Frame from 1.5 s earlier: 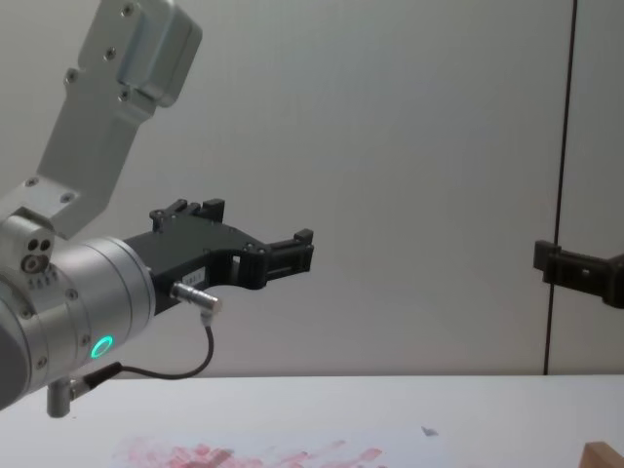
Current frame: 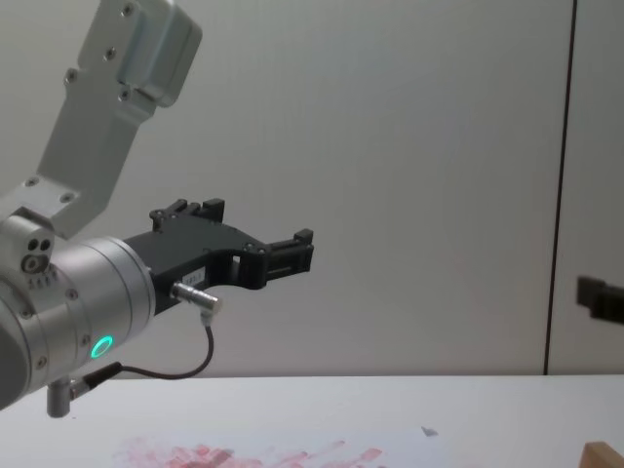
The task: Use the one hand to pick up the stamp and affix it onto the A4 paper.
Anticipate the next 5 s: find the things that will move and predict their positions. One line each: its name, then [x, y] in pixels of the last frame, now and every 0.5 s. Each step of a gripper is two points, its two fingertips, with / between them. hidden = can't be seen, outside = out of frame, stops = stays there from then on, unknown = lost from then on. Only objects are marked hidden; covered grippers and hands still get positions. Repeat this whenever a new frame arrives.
wooden stamp: [603, 462] [603, 462] [603, 462] [603, 462] [603, 462] [603, 462] [603, 462] [602, 462] [597, 462] [577, 443] [491, 381]
right gripper: [583, 290]/[622, 263] outside outside outside outside outside outside [564, 466]/[619, 462] [571, 466]/[605, 465] [556, 446]/[583, 438] [469, 380]/[496, 372]

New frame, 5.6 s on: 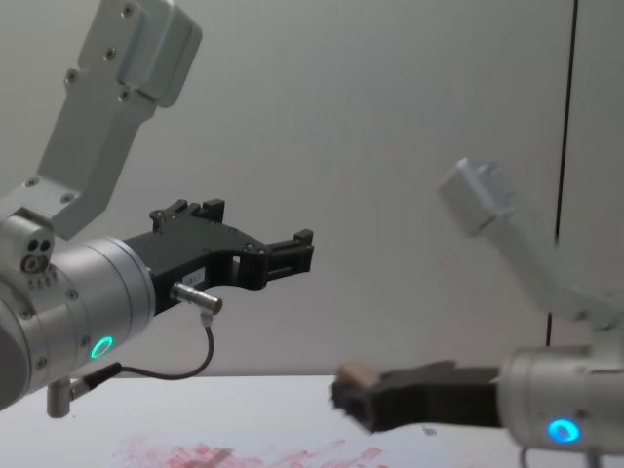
wooden stamp: [356, 392] hidden hidden hidden hidden [483, 367] [534, 403] [585, 440] [596, 459] stops
right gripper: [336, 394]/[362, 384] [296, 435]/[321, 431] [276, 460]/[301, 459] [339, 417]/[365, 414] [403, 375]/[429, 369] [461, 366]/[488, 358] [513, 406]/[539, 397] [564, 445]/[590, 436] [573, 466]/[604, 460] [564, 466]/[615, 461] [548, 466]/[610, 453]

